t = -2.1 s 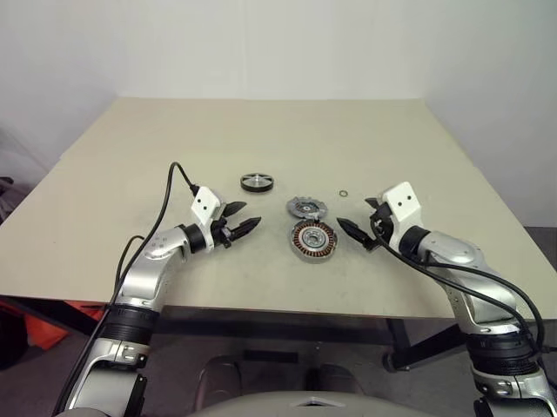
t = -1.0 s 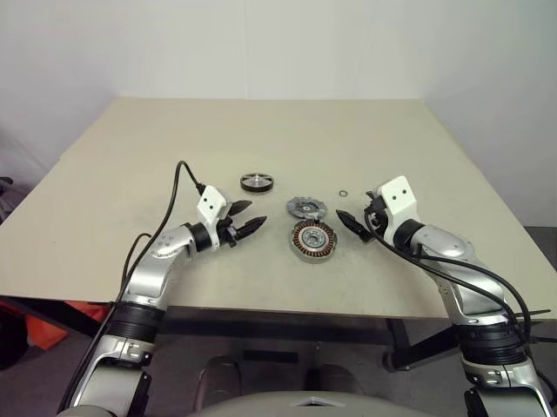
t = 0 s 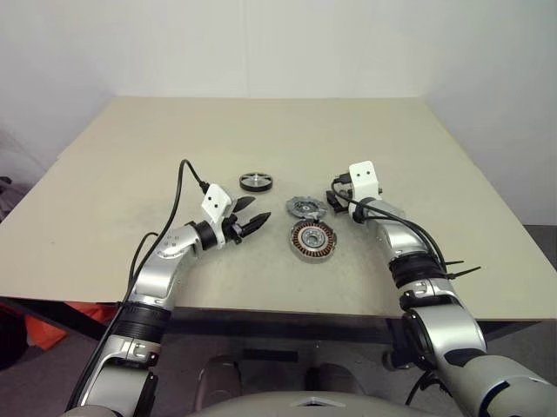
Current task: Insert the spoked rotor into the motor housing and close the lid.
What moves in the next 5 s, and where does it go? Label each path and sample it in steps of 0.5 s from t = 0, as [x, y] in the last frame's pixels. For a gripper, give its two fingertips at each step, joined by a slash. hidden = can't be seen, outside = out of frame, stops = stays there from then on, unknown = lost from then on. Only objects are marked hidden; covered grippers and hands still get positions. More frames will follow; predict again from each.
small metal ring: [343, 194] hidden hidden [300, 212] [303, 236] [306, 236] [309, 237] [312, 238] [313, 238] stops
left gripper: [272, 213]/[256, 198] [269, 215]/[254, 200] [268, 215]/[252, 201] [268, 216]/[252, 201] [268, 217]/[252, 203] [268, 218]/[252, 204] [267, 219]/[252, 205] [264, 215]/[249, 202] [255, 202]/[244, 196] [247, 189]/[239, 189] [257, 183]/[251, 184]
right gripper: [327, 191]/[352, 182] [331, 192]/[348, 187] [330, 196]/[338, 193] [299, 214]/[303, 208] [300, 237]/[306, 230] [304, 237]/[311, 227] [307, 237]/[315, 224] [310, 233]/[315, 221] [311, 224]/[316, 215] [311, 214]/[317, 208] [313, 210]/[318, 205]

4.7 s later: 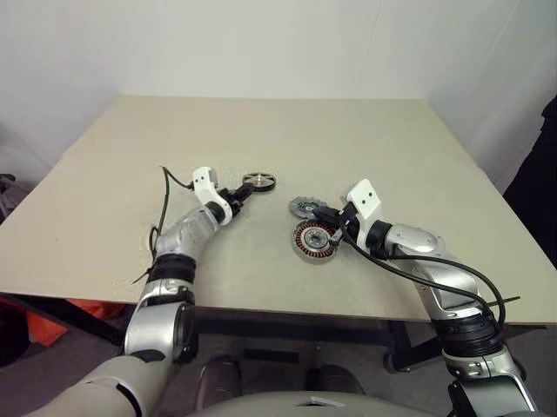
spoked rotor: [259, 182] [263, 182] [266, 181] [261, 181] [254, 190] [250, 191] [249, 191] [249, 191] [248, 191] [247, 201] [253, 213]
left gripper: [254, 185]/[246, 185] [259, 182]/[254, 183] [265, 178]/[261, 181] [263, 163]/[263, 174] [253, 172]/[252, 182] [236, 190]/[235, 198] [231, 189]/[230, 199] [243, 161]/[241, 178] [243, 150]/[240, 168] [235, 167]/[231, 184] [231, 184]/[228, 201]
right gripper: [312, 212]/[317, 207] [313, 209]/[318, 204] [315, 206]/[319, 202] [341, 215]/[346, 211] [351, 220]/[357, 216] [349, 220]/[354, 216] [345, 217]/[350, 214] [341, 214]/[347, 211] stops

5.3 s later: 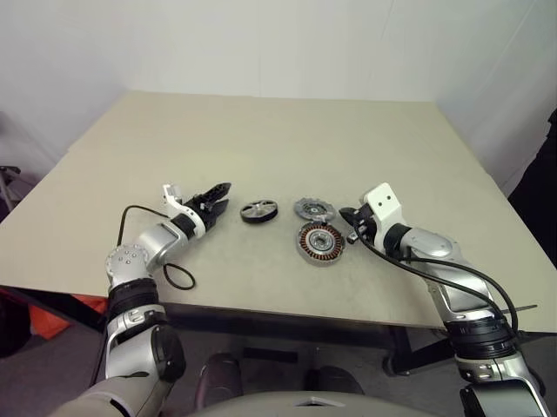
spoked rotor: [259, 211] [259, 215] [266, 215] [267, 216] [269, 217] [288, 214] [307, 210] [322, 218] [332, 230] [337, 236] [335, 237]
left gripper: [231, 183]/[229, 200] [235, 206]/[231, 220] [244, 208]/[240, 219] [255, 210]/[251, 219] [264, 212]/[260, 218] [281, 208]/[278, 215] [298, 203]/[296, 212] [314, 210]/[311, 218] [324, 220]/[321, 228] [330, 227]/[326, 234] [328, 226]/[325, 234]
right gripper: [339, 211]/[344, 208] [337, 211]/[342, 208] [337, 211]/[343, 208] [338, 212]/[343, 208] [339, 212]/[344, 208] [351, 221]/[356, 218] [363, 231]/[368, 227] [366, 243]/[371, 239] [363, 253]/[368, 248] [359, 255]/[364, 252] [358, 253]/[363, 250]

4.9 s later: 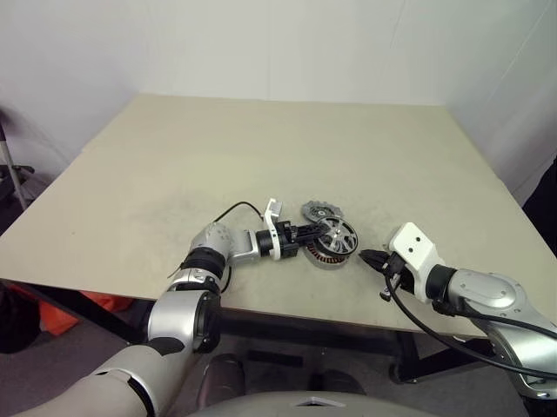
spoked rotor: [336, 236] [333, 241] [331, 244] [329, 247] [329, 247] [327, 246] [322, 244] [319, 242] [319, 235] [319, 224] [288, 220]
motor housing with copper coils: [328, 248] [328, 248] [328, 248] [328, 248] [328, 248] [326, 247] [321, 246] [319, 245] [318, 237] [319, 227] [287, 222]
gray motor lid: [323, 213] [323, 213] [323, 214] [324, 215] [324, 215] [321, 214] [316, 212] [313, 211] [326, 208] [356, 229] [332, 237]
left gripper: [329, 227]/[326, 234] [326, 223]/[321, 233] [313, 214]/[308, 224] [294, 211]/[286, 214] [286, 220]/[274, 215] [290, 220]/[280, 212] [293, 221]/[282, 214] [289, 223]/[278, 215] [288, 222]/[278, 215] [285, 221]/[274, 215] [241, 218]/[231, 213]
right gripper: [358, 254]/[363, 250] [357, 251]/[362, 248] [354, 248]/[360, 244] [340, 239]/[345, 235] [329, 230]/[334, 226] [342, 228]/[347, 226] [345, 229]/[349, 232] [336, 235]/[340, 239] [333, 237]/[338, 242] [330, 235]/[333, 241] [297, 225]/[300, 232]

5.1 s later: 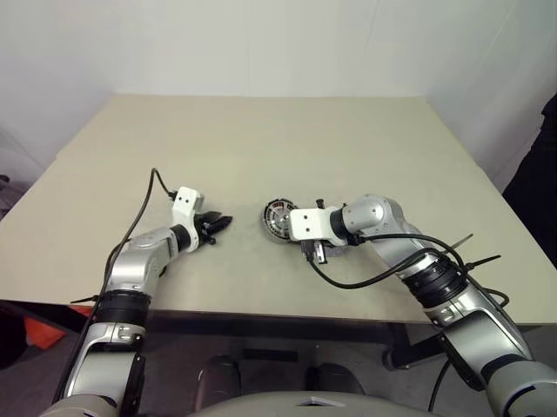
spoked rotor: [282, 219] [272, 221] [274, 220] [279, 221] [279, 221] [279, 220] [273, 214] [267, 209] stops
motor housing with copper coils: [281, 222] [272, 223] [274, 223] [278, 223] [278, 223] [278, 223] [273, 217] [267, 212] stops
gray motor lid: [327, 239] [317, 237] [317, 235] [320, 235] [321, 235] [319, 234] [313, 225] [307, 216] [302, 203] [307, 210] [308, 208]
left gripper: [232, 217]/[222, 213] [233, 218]/[222, 214] [248, 216]/[237, 211] [263, 216]/[253, 208] [258, 221]/[249, 212] stops
right gripper: [291, 223]/[293, 230] [284, 224]/[287, 230] [303, 227]/[306, 233] [329, 235]/[333, 242] [328, 244]/[331, 249] [320, 244]/[323, 249] [315, 229]/[318, 237] [309, 215]/[313, 224] [304, 196]/[312, 212] [298, 188]/[311, 217] [298, 215]/[311, 235]

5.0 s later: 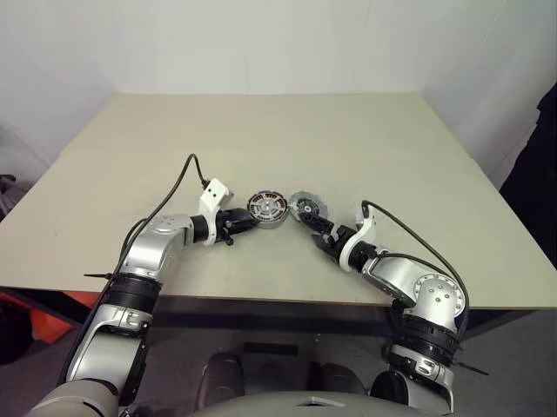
gray motor lid: [308, 208] [309, 207] [296, 200] [271, 192] [269, 194] [267, 195] [267, 195] [266, 197] [264, 204] [264, 213] [265, 212]
left gripper: [259, 222]/[250, 213] [257, 222]/[249, 213] [255, 221]/[246, 213] [252, 220]/[242, 212] [248, 220]/[238, 213] [245, 220]/[234, 214] stops
right gripper: [298, 215]/[311, 235] [301, 201]/[313, 222] [289, 182]/[300, 204] [261, 170]/[275, 188] [259, 181]/[272, 188] [258, 192]/[270, 187] [253, 194]/[266, 189] [255, 196]/[268, 189] [253, 202]/[272, 190] [251, 212]/[269, 196] [252, 211]/[270, 195]

